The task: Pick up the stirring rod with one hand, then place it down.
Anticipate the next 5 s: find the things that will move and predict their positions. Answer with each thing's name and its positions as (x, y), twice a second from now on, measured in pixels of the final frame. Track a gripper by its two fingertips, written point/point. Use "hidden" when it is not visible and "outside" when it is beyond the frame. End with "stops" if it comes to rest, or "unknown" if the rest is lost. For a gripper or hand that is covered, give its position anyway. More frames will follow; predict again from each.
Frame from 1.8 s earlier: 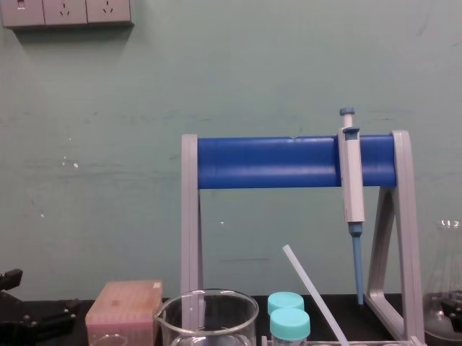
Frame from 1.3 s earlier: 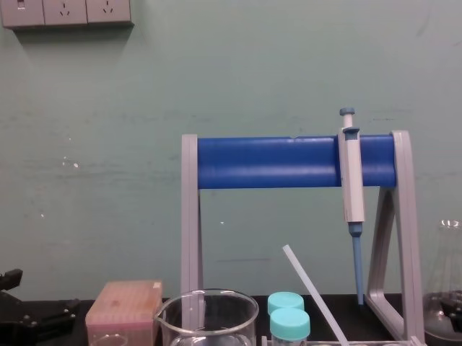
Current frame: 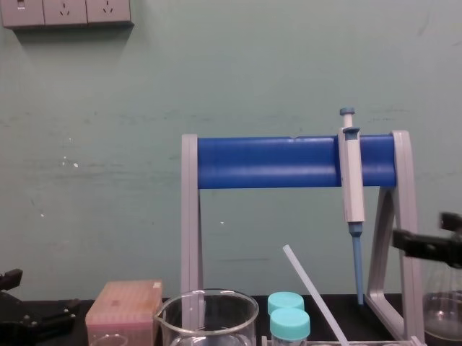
white stirring rod: (342, 339) (342, 339) (342, 339) (342, 339) (342, 339) (342, 339) (342, 338) (343, 327) (351, 278) (367, 188) (373, 154)
right black gripper: (396, 239)/(443, 221) (304, 251)/(344, 238) (272, 276)/(310, 258) (264, 284)/(303, 265) (262, 287)/(298, 268) (271, 283)/(290, 272) (279, 278)/(286, 273) (286, 261)/(292, 257) (304, 204)/(310, 200) (329, 111)/(335, 107) (339, 76)/(345, 73)

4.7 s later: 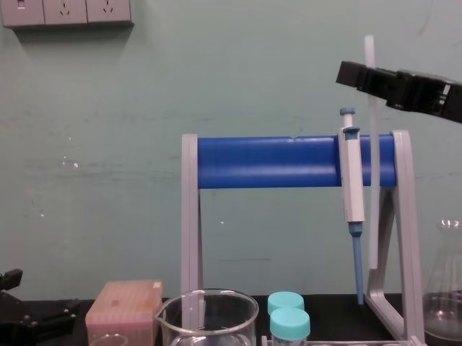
white stirring rod: (373, 152) (373, 156) (374, 160) (374, 164) (373, 167) (372, 169) (370, 170) (371, 172) (370, 172) (369, 172) (368, 209)
right black gripper: (339, 74)/(345, 71) (339, 77)/(345, 74) (338, 81)/(344, 78) (338, 84)/(344, 81) (336, 87)/(342, 84) (335, 89)/(341, 86) (334, 92)/(339, 89) (334, 92)/(340, 89) (333, 93)/(339, 90) (332, 94)/(338, 91) (329, 133)/(335, 130)

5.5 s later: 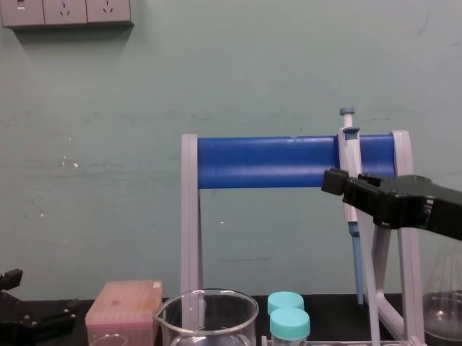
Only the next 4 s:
white stirring rod: (367, 255) (360, 286) (354, 317) (350, 331) (347, 335) (345, 338) stops
right black gripper: (324, 182)/(331, 178) (318, 211)/(326, 207) (312, 241)/(320, 236) (306, 255)/(319, 248) (299, 259)/(321, 248) (293, 263)/(323, 249) (354, 259)/(402, 249) (428, 302)/(455, 284) (441, 313)/(461, 293)

